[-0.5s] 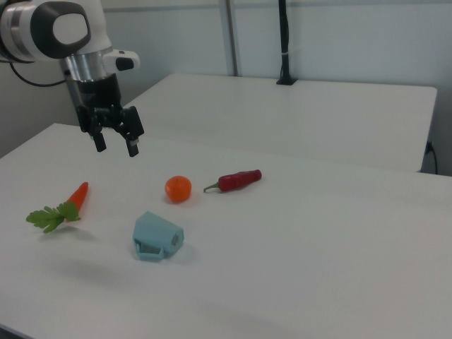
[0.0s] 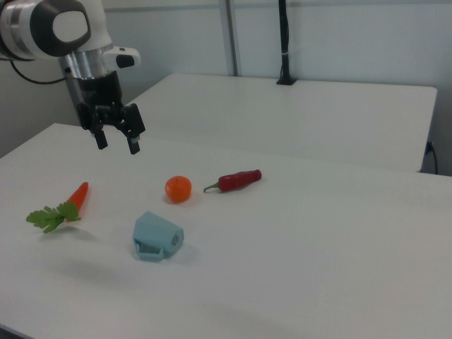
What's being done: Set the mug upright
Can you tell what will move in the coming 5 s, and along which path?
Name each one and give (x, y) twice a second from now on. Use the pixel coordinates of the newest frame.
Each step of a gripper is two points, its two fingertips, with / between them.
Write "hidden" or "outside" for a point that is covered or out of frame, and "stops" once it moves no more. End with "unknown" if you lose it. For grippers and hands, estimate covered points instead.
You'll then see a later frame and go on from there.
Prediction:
light blue mug: (157, 236) (157, 236) (157, 236) (157, 236) (156, 235) (147, 222) (137, 208) (136, 210) (136, 213) stops
black robot gripper: (103, 148)/(135, 153) (112, 173)/(138, 170) (121, 198)/(140, 187) (135, 217)/(150, 206) (149, 227)/(161, 222) (146, 217)/(156, 213) (143, 206)/(150, 204) (139, 205)/(156, 203) (136, 205)/(162, 203) (129, 180)/(161, 180) (121, 143)/(155, 147)

